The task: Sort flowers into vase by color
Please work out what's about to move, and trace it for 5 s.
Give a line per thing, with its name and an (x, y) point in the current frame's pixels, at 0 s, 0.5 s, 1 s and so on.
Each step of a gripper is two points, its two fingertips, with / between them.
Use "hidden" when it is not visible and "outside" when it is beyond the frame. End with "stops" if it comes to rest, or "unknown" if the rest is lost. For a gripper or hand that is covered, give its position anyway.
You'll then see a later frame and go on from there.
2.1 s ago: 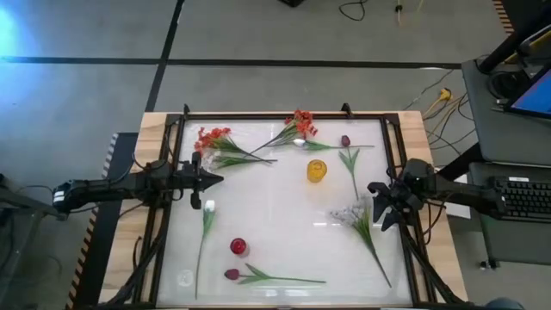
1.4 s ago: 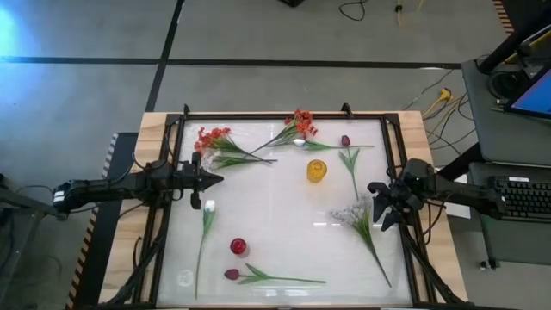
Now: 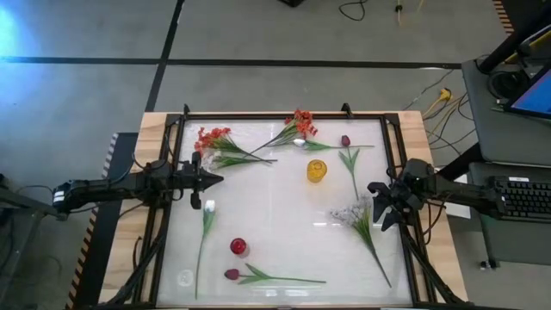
robot's left gripper: (224, 179)/(224, 179) (224, 179)/(224, 179) (221, 173)/(221, 173) (219, 167)/(219, 167) (214, 155)/(214, 155) (209, 151)/(209, 151) stops
robot's right gripper: (383, 230)/(374, 223) (361, 214)/(357, 204) (355, 205)/(355, 198) (347, 189)/(350, 187) (346, 182)/(349, 187) (355, 201)/(363, 206) (362, 210)/(371, 213) (367, 221)/(365, 215) (362, 213)/(354, 203) (358, 205)/(361, 200) (362, 205)/(367, 199)

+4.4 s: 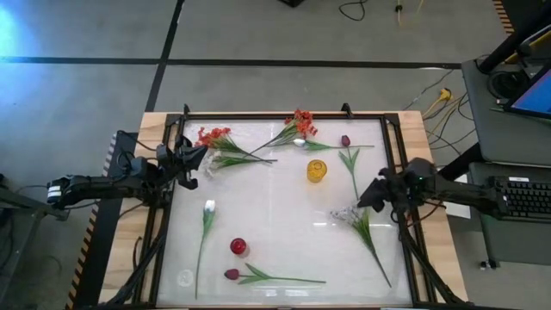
robot's right gripper: (357, 206)/(358, 201) (361, 204)/(366, 199) (358, 172)/(358, 159) (330, 158)/(332, 148) (326, 154)/(329, 145) (318, 151)/(322, 143) (339, 149)/(347, 144) (350, 156)/(360, 152) (350, 163)/(363, 159) (346, 164)/(356, 161) (350, 161)/(352, 160)

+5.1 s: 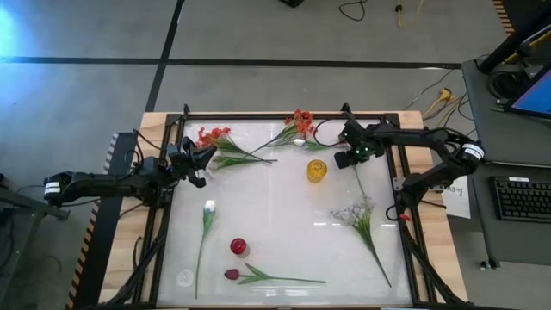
dark red tulip: (352, 161) (351, 146) (354, 134) (347, 117) (343, 116) (339, 125) (334, 133) (331, 139) (332, 137) stops
robot's right gripper: (350, 160)/(350, 159) (348, 143)/(348, 143) (354, 141)/(354, 141) (340, 114)/(341, 114) (340, 117)/(341, 117) (333, 129)/(334, 128) (329, 136)/(330, 131) (327, 144)/(330, 135) (329, 148)/(334, 139) (336, 150)/(343, 142) (344, 161)/(352, 155)

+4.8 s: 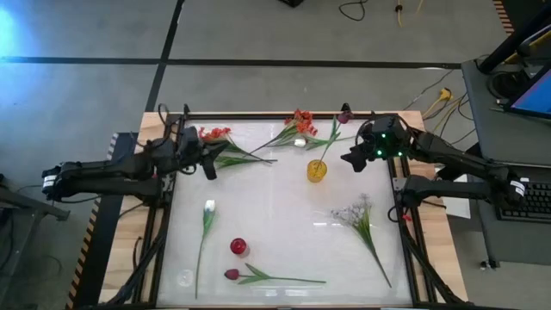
white tulip: (205, 234) (205, 234) (205, 234) (205, 234) (205, 234) (205, 234) (204, 235) (204, 233) (212, 219) (223, 197) (226, 182)
robot's left gripper: (229, 143)/(229, 143) (215, 169)/(215, 169) (218, 202)/(218, 202) (207, 226)/(208, 226) (199, 223)/(209, 226) (202, 225)/(211, 228) (203, 224)/(206, 225) (208, 223)/(208, 223) (217, 210)/(217, 210) (227, 192)/(227, 192) (229, 179)/(229, 179)
robot's right gripper: (341, 157)/(349, 150) (345, 165)/(353, 158) (348, 176)/(355, 168) (347, 181)/(353, 172) (347, 181)/(353, 172) (347, 181)/(353, 171) (346, 180)/(352, 171) stops

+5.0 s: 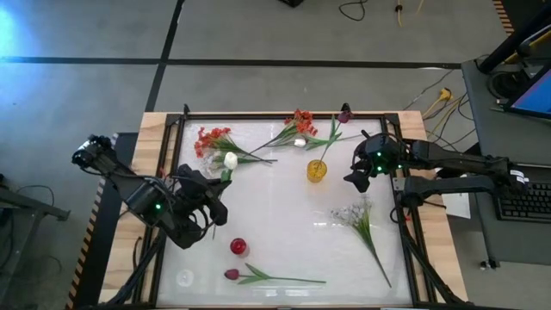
white tulip: (226, 182) (231, 176) (250, 207) (241, 223) (228, 219) (225, 221) (227, 227) (230, 230) (240, 222) (248, 222) (251, 224)
robot's left gripper: (229, 179)/(229, 179) (235, 180)/(235, 180) (252, 213)/(252, 213) (250, 227)/(250, 227) (233, 221)/(233, 221) (229, 224)/(229, 224) (231, 226)/(231, 228) (234, 225)/(233, 239) (227, 227)/(224, 242) (214, 209)/(217, 221) (213, 196)/(220, 205)
robot's right gripper: (344, 178)/(349, 168) (343, 178)/(349, 168) (341, 176)/(347, 167) (341, 176)/(346, 167) (340, 177)/(346, 167) (340, 178)/(346, 169) (339, 177)/(345, 168) (339, 177)/(345, 168) (339, 177)/(345, 168) (343, 183)/(349, 176) (343, 194)/(349, 188)

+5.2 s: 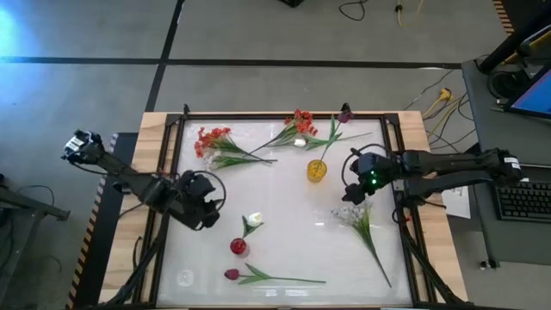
bunch of small white flowers: (359, 226) (359, 226) (359, 226) (359, 226) (359, 226) (359, 226) (359, 226) (359, 226) (357, 230) (343, 228) (325, 222)
robot's left gripper: (217, 189)/(222, 199) (223, 186)/(227, 196) (220, 180)/(225, 190) (215, 182)/(217, 189) (224, 195)/(225, 201) (225, 192)/(225, 197) stops
robot's right gripper: (342, 201)/(350, 195) (362, 213)/(372, 207) (365, 212)/(376, 204) (356, 212)/(367, 206) (355, 223)/(366, 216) (360, 234)/(372, 226) (360, 238)/(373, 228) (356, 237)/(367, 229) (359, 233)/(361, 232) (350, 237)/(350, 236) (311, 229)/(311, 228)

